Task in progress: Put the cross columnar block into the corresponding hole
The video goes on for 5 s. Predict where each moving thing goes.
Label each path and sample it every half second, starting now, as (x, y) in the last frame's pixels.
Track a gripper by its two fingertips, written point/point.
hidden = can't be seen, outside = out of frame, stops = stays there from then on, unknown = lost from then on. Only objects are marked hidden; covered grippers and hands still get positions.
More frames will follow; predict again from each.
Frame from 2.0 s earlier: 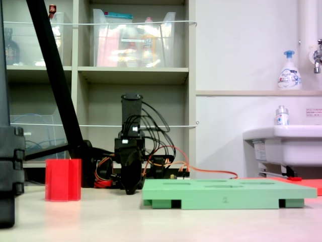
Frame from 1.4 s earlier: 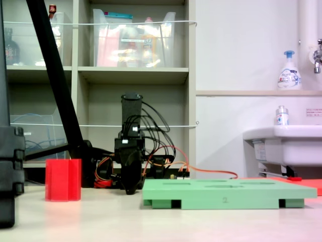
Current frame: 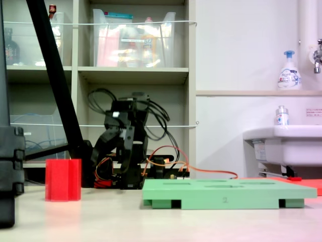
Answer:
red cross-shaped block: (63, 180) (63, 180) (63, 180) (63, 180) (63, 180) (63, 180) (64, 179) (73, 166) (108, 144) (169, 127) (190, 136)
black robot gripper: (93, 167)/(123, 173) (80, 136)/(112, 143) (55, 126)/(100, 143) (35, 139)/(93, 159) (25, 159)/(87, 179) (34, 172)/(83, 184) (39, 171)/(85, 180) (54, 158)/(95, 165) (91, 136)/(130, 141) (152, 123)/(189, 123) (171, 132)/(210, 131)

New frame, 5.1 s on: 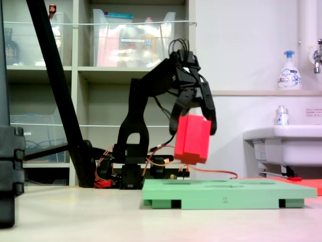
red cross-shaped block: (193, 139) (213, 144) (216, 149) (219, 155) (222, 160) (223, 166) (224, 168) (224, 179) stops
black robot gripper: (173, 135)/(213, 134) (191, 141)/(233, 139) (194, 146)/(236, 143) (196, 151)/(239, 148) (199, 157)/(242, 153) (201, 164)/(244, 160) (201, 165)/(245, 161) (197, 176)/(245, 172) (175, 152)/(206, 159) (149, 119)/(156, 138) (133, 111)/(127, 135)

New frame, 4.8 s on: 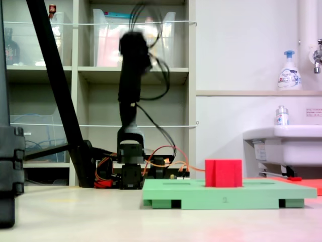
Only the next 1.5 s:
black robot gripper: (134, 99)/(127, 126) (131, 130)/(127, 149) (129, 161)/(127, 171) (127, 192)/(128, 194)

